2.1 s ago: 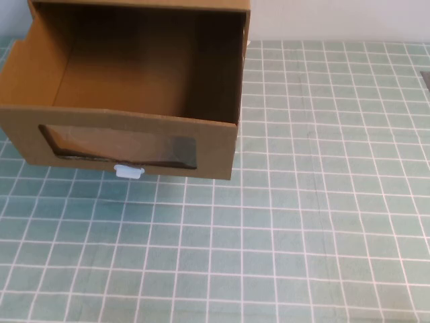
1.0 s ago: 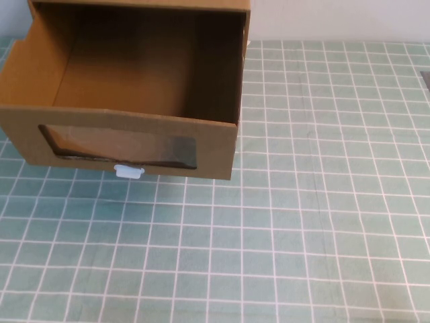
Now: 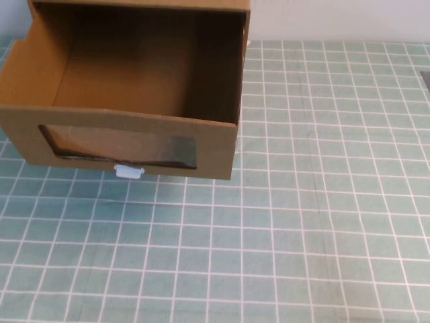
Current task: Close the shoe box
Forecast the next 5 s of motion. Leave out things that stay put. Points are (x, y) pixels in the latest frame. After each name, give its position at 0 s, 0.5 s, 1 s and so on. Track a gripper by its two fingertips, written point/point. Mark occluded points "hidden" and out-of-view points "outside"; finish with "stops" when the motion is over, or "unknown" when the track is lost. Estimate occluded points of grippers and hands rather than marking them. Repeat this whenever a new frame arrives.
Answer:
brown shoe box drawer with window: (125, 94) (125, 94) (125, 94) (125, 94) (125, 94) (125, 94) (125, 94) (125, 94) (125, 94) (127, 94) (132, 89)
right gripper: outside outside outside outside outside outside outside outside (107, 223)/(106, 230) (116, 211)/(114, 217) (130, 183)/(128, 188)

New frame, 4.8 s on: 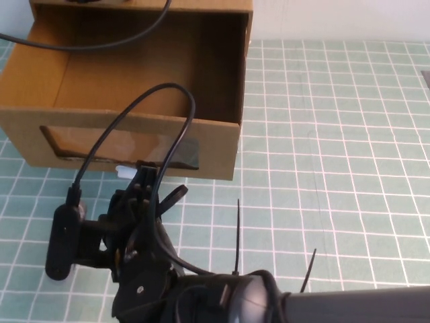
brown shoe box drawer with window: (127, 95) (141, 79) (154, 63) (159, 54) (158, 51) (156, 50) (155, 46) stops
right gripper: (124, 199)/(122, 204) (139, 159)/(137, 164) (155, 120)/(152, 124) (162, 99)/(158, 103) (159, 93)/(155, 97) (143, 80)/(140, 84) (145, 62)/(142, 68) outside outside outside outside

